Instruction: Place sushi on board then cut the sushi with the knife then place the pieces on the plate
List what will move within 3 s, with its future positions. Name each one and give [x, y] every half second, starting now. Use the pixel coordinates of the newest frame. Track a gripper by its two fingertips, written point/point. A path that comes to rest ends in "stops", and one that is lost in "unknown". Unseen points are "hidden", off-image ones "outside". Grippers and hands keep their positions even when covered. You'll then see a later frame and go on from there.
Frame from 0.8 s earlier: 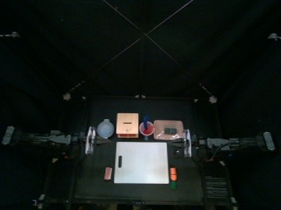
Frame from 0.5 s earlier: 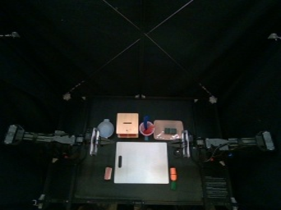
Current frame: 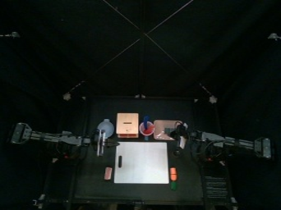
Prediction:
right gripper: [170, 137]/[171, 132] [169, 133]/[173, 124] [167, 133]/[170, 124] [165, 133]/[166, 124] [165, 133]/[165, 125] [165, 133]/[166, 126] [166, 134]/[168, 128]

